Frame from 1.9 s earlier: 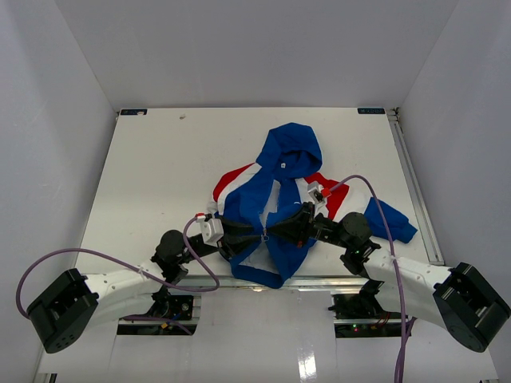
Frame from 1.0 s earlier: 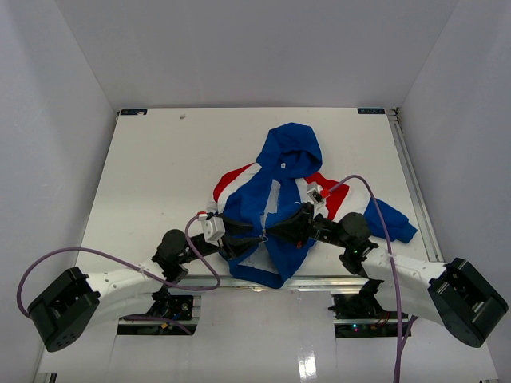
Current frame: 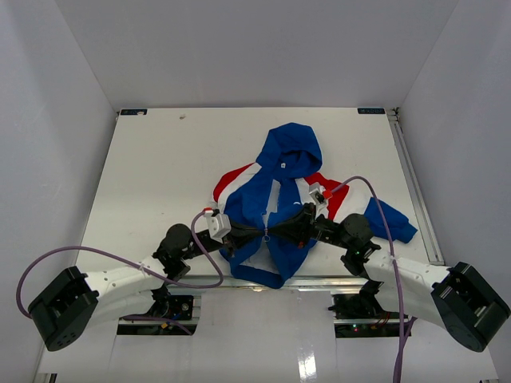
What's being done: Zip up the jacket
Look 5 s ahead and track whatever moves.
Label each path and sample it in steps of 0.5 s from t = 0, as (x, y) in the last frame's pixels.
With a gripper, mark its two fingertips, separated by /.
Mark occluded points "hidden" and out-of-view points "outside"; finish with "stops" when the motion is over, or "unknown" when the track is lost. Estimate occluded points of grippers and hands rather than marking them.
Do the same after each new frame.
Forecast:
robot's right gripper: (268, 229)/(268, 229) (269, 229)/(269, 229) (271, 229)/(271, 229) (271, 229)/(271, 229) (271, 226)/(271, 226) (271, 227)/(271, 227) (271, 227)/(271, 227) (269, 224)/(269, 224) (268, 223)/(270, 220) (277, 217)/(285, 212) (267, 231)/(277, 225)

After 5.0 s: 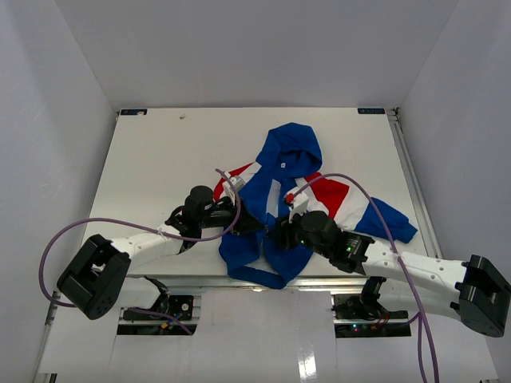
metal zipper pull with ring: (267, 231) (267, 231) (267, 231) (267, 231) (266, 229) (265, 226) (264, 222) (264, 220) (264, 229) (264, 229) (265, 234)
robot's right gripper: (268, 233)/(277, 226) (266, 232)/(275, 226) (263, 236)/(269, 231) (263, 237)/(268, 233) (265, 237)/(265, 237) (267, 233)/(267, 233) (267, 227)/(267, 227) (267, 223)/(267, 223) (264, 222)/(265, 222) (260, 224)/(270, 217) (278, 230)/(287, 214)

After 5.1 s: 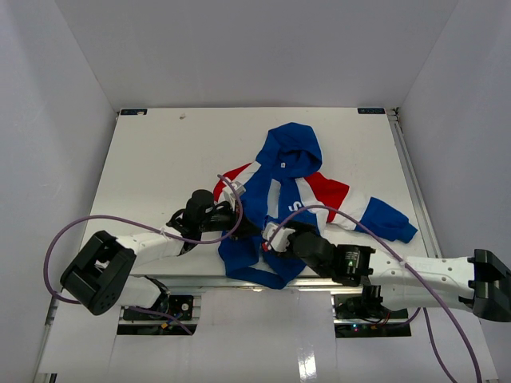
robot's right gripper: (283, 237)/(290, 221) (279, 248)/(280, 236) (271, 247)/(271, 236) (270, 251)/(270, 241) (269, 249)/(268, 240) (267, 249)/(265, 240) (265, 244)/(264, 237) (265, 240)/(265, 237) (267, 234)/(267, 233) (268, 227)/(268, 227) (267, 221)/(267, 221)

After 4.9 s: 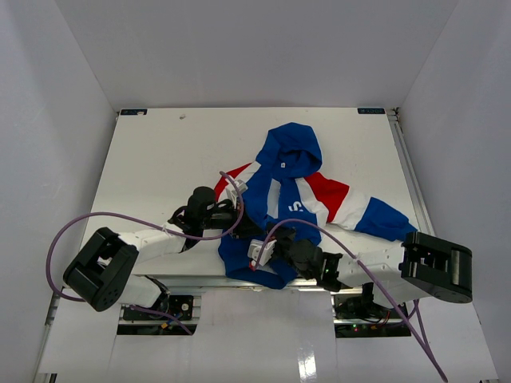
robot's right gripper: (267, 222)/(267, 222) (278, 209)/(278, 209) (267, 211)/(272, 206) (266, 240)/(270, 234) (266, 244)/(272, 237) (265, 243)/(271, 235) (265, 244)/(271, 237) (261, 247)/(266, 241) (260, 248)/(265, 243) (262, 245)/(263, 243) (265, 241)/(265, 241)

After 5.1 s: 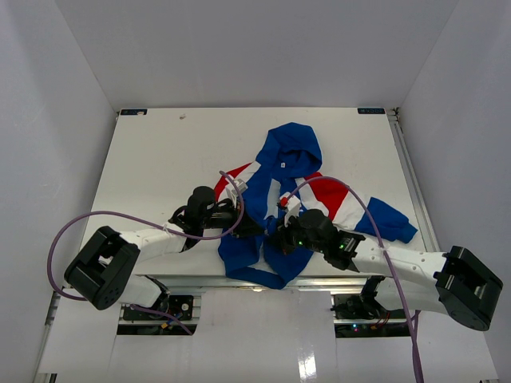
metal zipper pull with ring: (267, 233) (267, 230) (266, 227) (264, 226) (264, 223) (263, 220) (261, 221) (262, 218) (262, 213) (262, 223) (263, 239)
robot's left gripper: (264, 230)/(264, 230) (264, 228)/(264, 228) (263, 230)/(265, 233) (263, 231)/(263, 231) (264, 225)/(264, 225) (262, 226)/(262, 226) (260, 229)/(260, 229) (260, 228)/(260, 228) (261, 228)/(261, 228) (261, 242)/(261, 242) (261, 242)/(261, 242)
robot's right gripper: (267, 239)/(267, 239) (268, 235)/(268, 235) (266, 231)/(266, 231) (264, 231)/(264, 231) (268, 223)/(268, 223) (269, 222)/(269, 222) (269, 220)/(269, 220) (266, 214)/(266, 214) (264, 208)/(264, 208) (273, 184)/(273, 184) (271, 208)/(274, 204)

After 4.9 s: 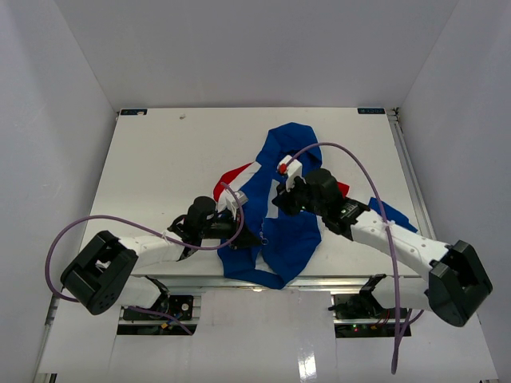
metal zipper pull with ring: (263, 239) (263, 239) (264, 239) (266, 240) (267, 239) (267, 239) (267, 238) (266, 237) (265, 234) (262, 230) (259, 220)
robot's right gripper: (271, 201)/(274, 198) (263, 236)/(266, 230) (261, 242)/(265, 234) (272, 240)/(278, 227) (274, 235)/(277, 227) (269, 245)/(271, 238) (268, 245)/(269, 238) (266, 244)/(267, 238) (264, 240)/(264, 239) (259, 223)/(259, 223) (262, 209)/(262, 209)

